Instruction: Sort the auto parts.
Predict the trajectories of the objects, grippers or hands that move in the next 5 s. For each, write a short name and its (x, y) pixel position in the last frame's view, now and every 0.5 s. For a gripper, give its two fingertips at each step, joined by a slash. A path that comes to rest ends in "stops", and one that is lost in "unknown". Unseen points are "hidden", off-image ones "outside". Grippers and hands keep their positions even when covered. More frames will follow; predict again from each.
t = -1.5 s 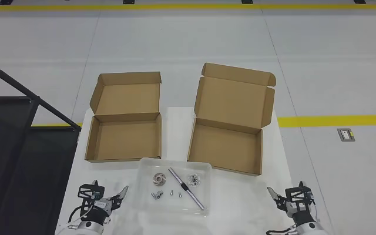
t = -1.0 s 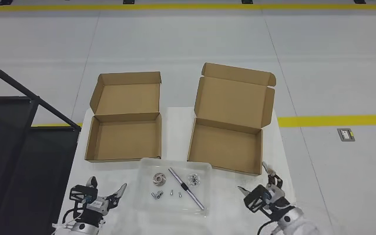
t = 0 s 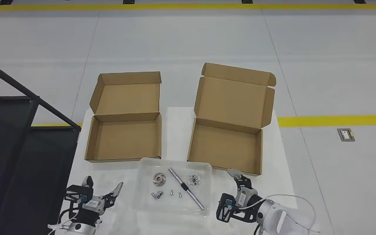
round silver hub: (194, 180) (194, 180) (194, 180) (194, 180) (194, 180) (193, 180) (194, 171) (202, 137) (204, 130) (210, 138) (211, 139)
robot's left gripper: (86, 177)/(124, 183) (77, 177)/(114, 184) stops
robot's right gripper: (219, 204)/(231, 167) (189, 208)/(189, 166) (181, 210)/(178, 168) (186, 208)/(185, 170) (189, 201)/(190, 169) (191, 198)/(192, 169) (186, 185)/(186, 170) (195, 141)/(200, 126) (200, 135)/(205, 124) (206, 143)/(211, 133) (205, 147)/(214, 128)

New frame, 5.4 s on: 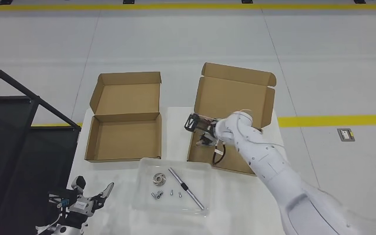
metal shaft with black band: (186, 189) (186, 189) (186, 189) (186, 189) (186, 189) hidden hidden hidden hidden hidden (187, 150)
small silver bolt: (172, 193) (172, 193) (172, 193) (172, 193) hidden (172, 193) (172, 193) (172, 193) (172, 189) (169, 187) (166, 184)
small silver bolt: (180, 194) (180, 194) (180, 194) hidden hidden hidden hidden hidden hidden hidden (171, 186)
robot's right gripper: (196, 146)/(209, 119) (189, 172)/(201, 136) (179, 194)/(189, 154) (167, 202)/(181, 162) (164, 198)/(189, 171) (174, 193)/(191, 176) (178, 189)/(188, 180) (180, 188)/(186, 182) (177, 178)/(178, 177) (182, 151)/(183, 150) (186, 148)/(187, 147)

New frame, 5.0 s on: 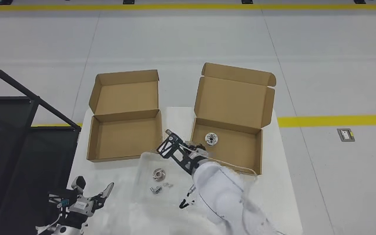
metal shaft with black band: (187, 150) (206, 150) (225, 149) (236, 149) stops
robot's right gripper: (186, 148)/(187, 147) (218, 140)/(219, 139) (233, 144)/(234, 144) (229, 149)/(237, 144) (218, 142)/(233, 133) (188, 169)/(203, 145) (179, 183)/(197, 147) (164, 199)/(173, 163) (162, 190)/(166, 174) (162, 186)/(164, 177) (162, 185)/(164, 177)

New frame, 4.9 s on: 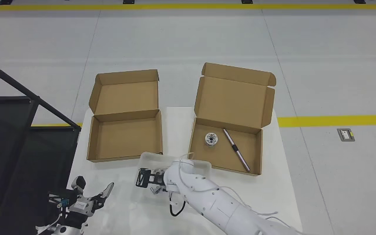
robot's right gripper: (162, 185)/(164, 177) (164, 185)/(165, 178) (160, 174)/(160, 173) (178, 159)/(178, 159) (216, 154)/(216, 153) (223, 150)/(223, 150) (220, 148)/(226, 144) (209, 148)/(214, 143) (174, 191)/(176, 180) (169, 195)/(169, 184) (170, 194)/(169, 186)

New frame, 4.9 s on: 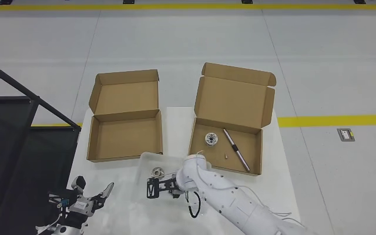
robot's left gripper: (77, 177)/(114, 184) (77, 177)/(114, 184) (77, 177)/(114, 184) (77, 177)/(114, 184) (77, 177)/(114, 184) (77, 177)/(114, 184) (77, 177)/(114, 184) (77, 177)/(114, 184) (77, 177)/(114, 184) (77, 177)/(114, 184) (95, 165)/(130, 186)
robot's right gripper: (169, 195)/(169, 185) (170, 193)/(170, 186) (170, 193)/(170, 183) (171, 186)/(171, 186) (172, 157)/(173, 157) (215, 147)/(215, 147) (224, 150)/(225, 150) (224, 152)/(232, 145) (218, 150)/(229, 137) (209, 165)/(230, 133) (206, 183)/(222, 143)

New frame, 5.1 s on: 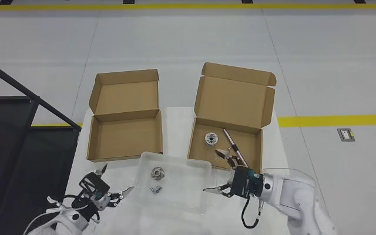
robot's left gripper: (103, 162)/(134, 189) (123, 160)/(141, 196) (140, 159)/(149, 199) (162, 161)/(156, 199) (161, 162)/(157, 199) (160, 162)/(158, 190) (161, 165)/(160, 183) (159, 166)/(159, 178) (159, 165)/(158, 181) stops
robot's right gripper: (204, 193)/(217, 148) (203, 202)/(212, 156) stops

